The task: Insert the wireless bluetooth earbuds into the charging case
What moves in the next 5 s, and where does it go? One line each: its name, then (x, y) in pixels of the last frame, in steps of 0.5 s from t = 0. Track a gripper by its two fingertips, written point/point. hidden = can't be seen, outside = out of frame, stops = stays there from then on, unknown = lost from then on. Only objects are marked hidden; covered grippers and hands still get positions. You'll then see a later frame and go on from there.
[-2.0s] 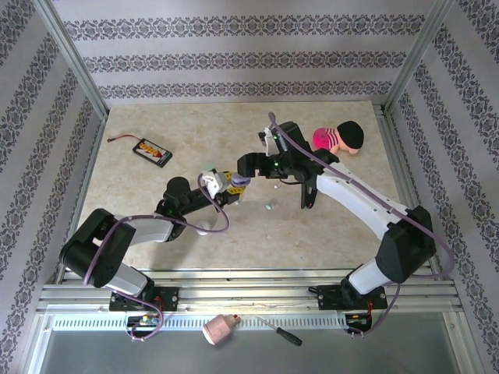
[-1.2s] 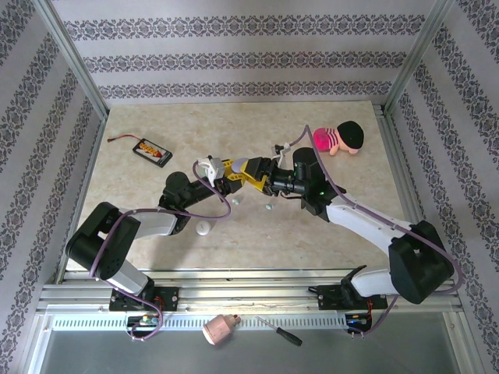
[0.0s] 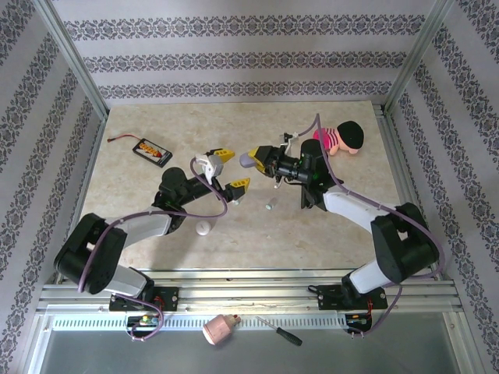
purple charging case: (248, 161) (255, 155) (263, 150) (268, 146) stops
mint green charging case: hidden (208, 170) (208, 170) (208, 170) (208, 170) (208, 170) (208, 169) (209, 168) (218, 166) (226, 162) (231, 158)
robot's left gripper: (234, 155)/(248, 178) (211, 162)/(233, 180) (190, 177)/(216, 184) (190, 172)/(216, 176) (191, 160)/(212, 166) (199, 168)/(213, 174) (203, 170)/(212, 173) (204, 167)/(213, 168) (219, 162)/(225, 156) (227, 160)/(230, 151) (229, 157)/(231, 149)
robot's right gripper: (250, 154)/(251, 158) (256, 149)/(259, 152) (262, 143)/(266, 146) (272, 141)/(283, 148) (279, 140)/(296, 148) (281, 150)/(298, 157) (273, 151)/(290, 158) (254, 159)/(271, 160) (231, 166)/(246, 160) (225, 164)/(237, 158) (227, 161)/(231, 159)

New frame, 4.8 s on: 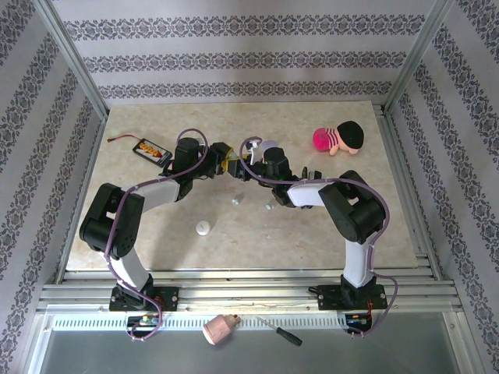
mint green charging case: (231, 158) (231, 157) (239, 154) (249, 155) (247, 165) (242, 168) stops
robot's left gripper: (230, 158)/(231, 149) (228, 159)/(231, 148) (213, 150)/(220, 133) (212, 141)/(233, 149) (232, 159)/(242, 184) (241, 164)/(243, 185) (242, 163)/(243, 180) (243, 164)/(243, 174) stops
robot's right gripper: (226, 162)/(232, 159) (227, 161)/(231, 159) (239, 159)/(242, 158) (250, 157)/(251, 159) (250, 170)/(251, 173) (244, 171)/(244, 174) (244, 171)/(244, 174) (246, 170)/(245, 173) (250, 164)/(247, 173) (258, 153)/(258, 158) (266, 165)/(267, 150)

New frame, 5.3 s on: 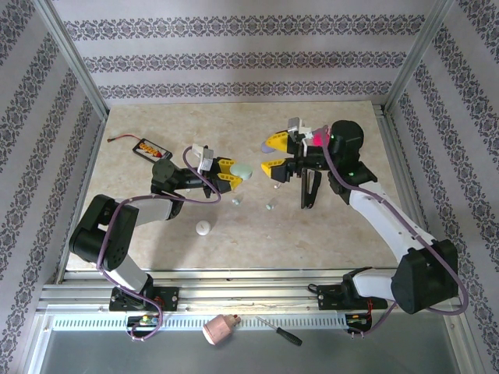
robot's left gripper: (240, 168)/(240, 177) (240, 172)/(240, 180) (239, 173)/(238, 182) (238, 172)/(238, 182) (238, 169)/(237, 187) (238, 170)/(237, 185) (238, 170)/(238, 181) stops
robot's right gripper: (262, 165)/(266, 145) (250, 182)/(252, 159) (243, 185)/(244, 169) (243, 183)/(243, 173) (245, 179)/(245, 171) (244, 178)/(244, 170) (243, 179)/(244, 171) (243, 179)/(243, 171) (242, 178)/(242, 171) (241, 179)/(241, 171) (240, 180)/(242, 163)

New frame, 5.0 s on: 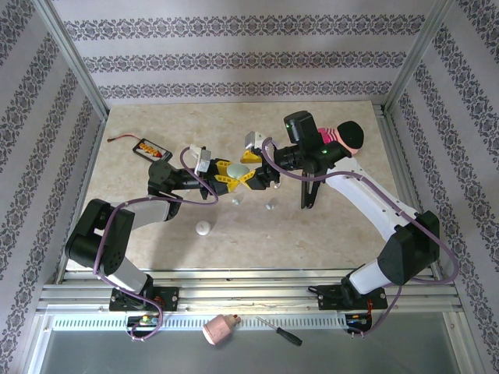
mint green charging case: (238, 171) (238, 171) (238, 172) (238, 172) (230, 158) (225, 160) (216, 158) (207, 157) (200, 156) stops
robot's left gripper: (238, 171)/(238, 180) (238, 171)/(238, 180) (238, 173)/(238, 182) (238, 173)/(238, 182) (228, 160)/(231, 168) (223, 162)/(227, 169) (208, 161)/(212, 167) (200, 159)/(205, 165) stops
robot's right gripper: (240, 180)/(242, 163) (240, 178)/(243, 161) (241, 170)/(247, 151) (242, 165)/(250, 145) (265, 156)/(280, 144) (275, 180)/(290, 179) (270, 199)/(280, 192) (266, 206)/(272, 199) (266, 208)/(271, 202) stops

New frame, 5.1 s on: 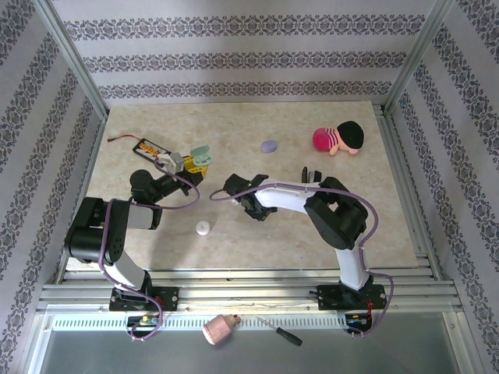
mint green charging case: (200, 156) (208, 160) (220, 167) (226, 175) (226, 175) (226, 175) (225, 172) (219, 164) (207, 157) (196, 152) (196, 151)
mint green earbud: hidden hidden (253, 185) (229, 178) (229, 179) (229, 178) (228, 175) (223, 168) (211, 161) (202, 156) (202, 154)
robot's left gripper: (200, 159)/(205, 165) (202, 160)/(206, 166) (219, 170)/(222, 177) (226, 177)/(228, 184) (226, 177)/(228, 185) (226, 176)/(228, 184) (226, 175)/(228, 183) (218, 167)/(222, 174) (205, 160)/(210, 166) (196, 156)/(201, 161) (195, 155)/(200, 160)
robot's right gripper: (267, 208)/(270, 204) (262, 190)/(267, 189) (252, 187)/(256, 187) (232, 176)/(235, 174) (231, 176)/(235, 175) (231, 176)/(234, 175) (228, 177)/(236, 172) (242, 177)/(253, 173) (238, 194)/(249, 194) (222, 209)/(233, 208) (231, 201)/(241, 201)

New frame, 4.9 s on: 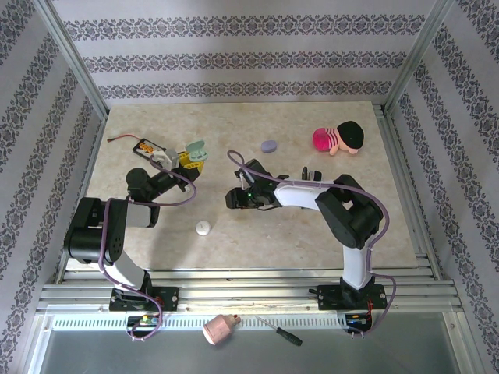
mint green charging case: (196, 151) (196, 151) (196, 152) (195, 152) (188, 150) (178, 147) (175, 146) (175, 146) (175, 147) (184, 148) (205, 152)
mint green earbud: (202, 154) (202, 155) (201, 156) (201, 156) (194, 154) (184, 150) (181, 150) (181, 150) (181, 150) (190, 151) (211, 155)
robot's left gripper: (196, 155)/(201, 160) (195, 155)/(200, 161) (195, 155)/(200, 161) (195, 156)/(200, 162) (186, 152)/(192, 157) (177, 152)/(183, 155) (174, 152)/(181, 155) (174, 152)/(181, 155) (174, 152)/(181, 155) (182, 153)/(188, 157) (213, 160)/(218, 166)
robot's right gripper: (229, 202)/(239, 202) (230, 193)/(240, 192) (234, 199)/(244, 199) (229, 196)/(237, 196) (234, 197)/(244, 194) (228, 197)/(236, 192) (231, 199)/(236, 193) (232, 201)/(236, 197) (233, 201)/(235, 198) (238, 190)/(241, 188) (228, 172)/(232, 171)

